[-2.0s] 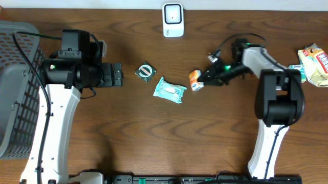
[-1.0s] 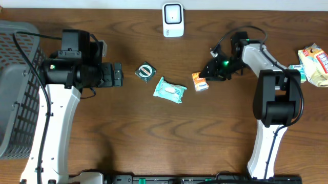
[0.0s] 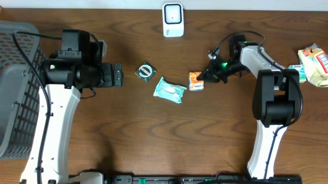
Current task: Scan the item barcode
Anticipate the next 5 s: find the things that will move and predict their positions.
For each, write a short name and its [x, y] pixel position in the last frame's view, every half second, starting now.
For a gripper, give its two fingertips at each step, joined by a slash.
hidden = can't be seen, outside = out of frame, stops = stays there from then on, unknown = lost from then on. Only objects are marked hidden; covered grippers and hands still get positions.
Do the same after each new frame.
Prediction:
orange tissue pack: [196, 81] [203, 61] [201, 61] [201, 56] [199, 53] [200, 58] [202, 66] [189, 38] [181, 21] hidden hidden
robot's right gripper: [198, 78]/[198, 78] [206, 60]/[206, 60] [203, 60]/[203, 60] [205, 50]/[205, 50] [202, 50]/[202, 50] [198, 55]/[198, 55] [208, 63]/[208, 63] [191, 37]/[191, 37] [181, 11]/[181, 11] [179, 6]/[179, 6] [179, 11]/[179, 11]

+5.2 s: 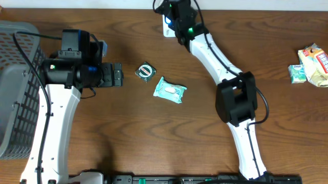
orange tissue pack: hidden hidden [294, 60] [282, 60] [275, 60] [275, 60] [279, 62] [284, 65] stops
robot's right gripper: [182, 11]/[182, 11] [256, 20]/[256, 20] [295, 54]/[295, 54] [280, 53]/[305, 56] [257, 43]/[272, 46] [264, 52]/[264, 52] [280, 58]/[280, 58] [277, 47]/[288, 49] [197, 40]/[209, 39] [143, 58]/[161, 51] [135, 75]/[152, 62]

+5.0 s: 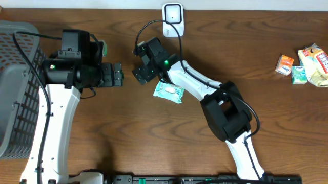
small dark green box with round logo: hidden hidden [147, 70] [154, 65] [170, 62] [198, 76] [202, 80] stops
robot's right gripper: [135, 75]/[152, 62] [140, 77]/[152, 60] [143, 74]/[153, 63] [150, 69]/[158, 62] [168, 64]/[177, 59] [196, 79]/[206, 71] [198, 77]/[216, 70] [188, 70]/[206, 77] [194, 71]/[215, 81] [195, 71]/[216, 80] [195, 75]/[214, 83]

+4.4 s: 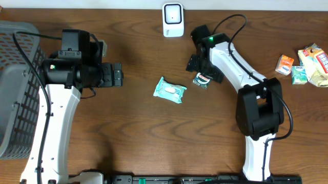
small dark green box with round logo: [202, 79] [202, 80] [203, 80] [202, 80] [193, 78] [187, 67] [179, 74] [179, 74] [179, 74] hidden hidden
robot's right gripper: [194, 71]/[215, 80] [196, 75]/[215, 83] [196, 79]/[210, 85] [197, 79]/[209, 84] [187, 74]/[196, 82] [184, 60]/[186, 72] [184, 56]/[185, 72] [183, 59]/[189, 76] [173, 56]/[186, 67] [168, 87]/[179, 88] [168, 94]/[176, 93]

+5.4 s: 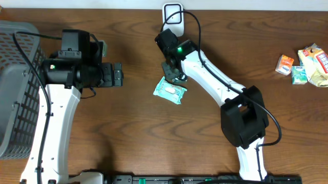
small dark green box with round logo: [179, 74] hidden hidden [179, 74] hidden hidden [195, 71] [195, 71] [196, 71] [197, 73] [198, 75]
teal wet wipes pack: [170, 91] [161, 101] [156, 105] stops
robot's right gripper: [175, 71]/[176, 71] [171, 97]/[171, 97] [166, 81]/[175, 78] [169, 77]/[185, 73] [177, 76]/[192, 73] [188, 73]/[205, 72] [183, 57]/[203, 67] [187, 57]/[204, 72] [188, 62]/[203, 78] [193, 69]/[205, 81] [192, 71]/[204, 80]

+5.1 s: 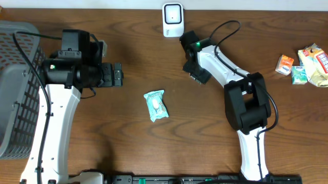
small dark green box with round logo: [198, 75] [197, 75] [194, 76] [178, 71] [168, 64] [166, 59] [162, 67] [161, 72] [161, 72] hidden hidden
robot's right gripper: [192, 72]/[204, 80] [192, 72]/[202, 79] [189, 72]/[200, 79] [173, 67]/[184, 74] [160, 59]/[166, 70] [163, 51]/[167, 66] [164, 52]/[170, 66] [156, 49]/[177, 56] [153, 65]/[175, 60] [154, 75]/[173, 67] [158, 73]/[168, 69]

